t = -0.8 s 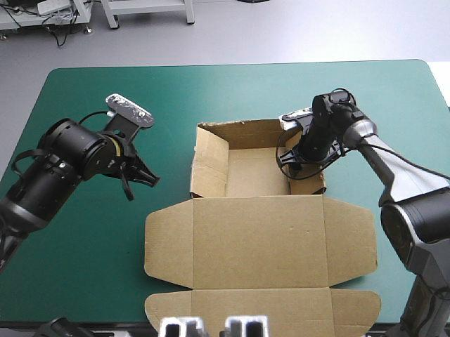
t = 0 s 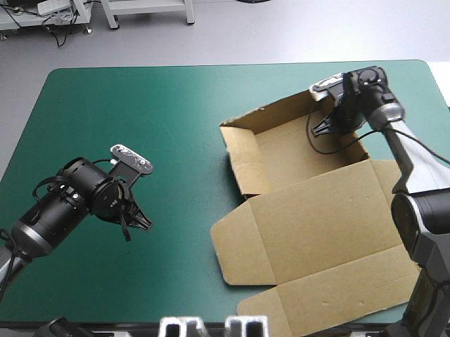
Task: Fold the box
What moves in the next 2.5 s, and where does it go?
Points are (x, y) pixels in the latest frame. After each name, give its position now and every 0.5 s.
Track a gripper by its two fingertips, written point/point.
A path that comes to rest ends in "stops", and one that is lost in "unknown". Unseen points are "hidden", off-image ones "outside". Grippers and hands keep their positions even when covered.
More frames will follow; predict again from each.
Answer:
brown cardboard box: (320, 212) (369, 187) (380, 188) stops
right gripper: (336, 133)/(342, 131) (422, 122)/(429, 122) (437, 127)/(444, 128) outside outside (343, 156)/(346, 161)

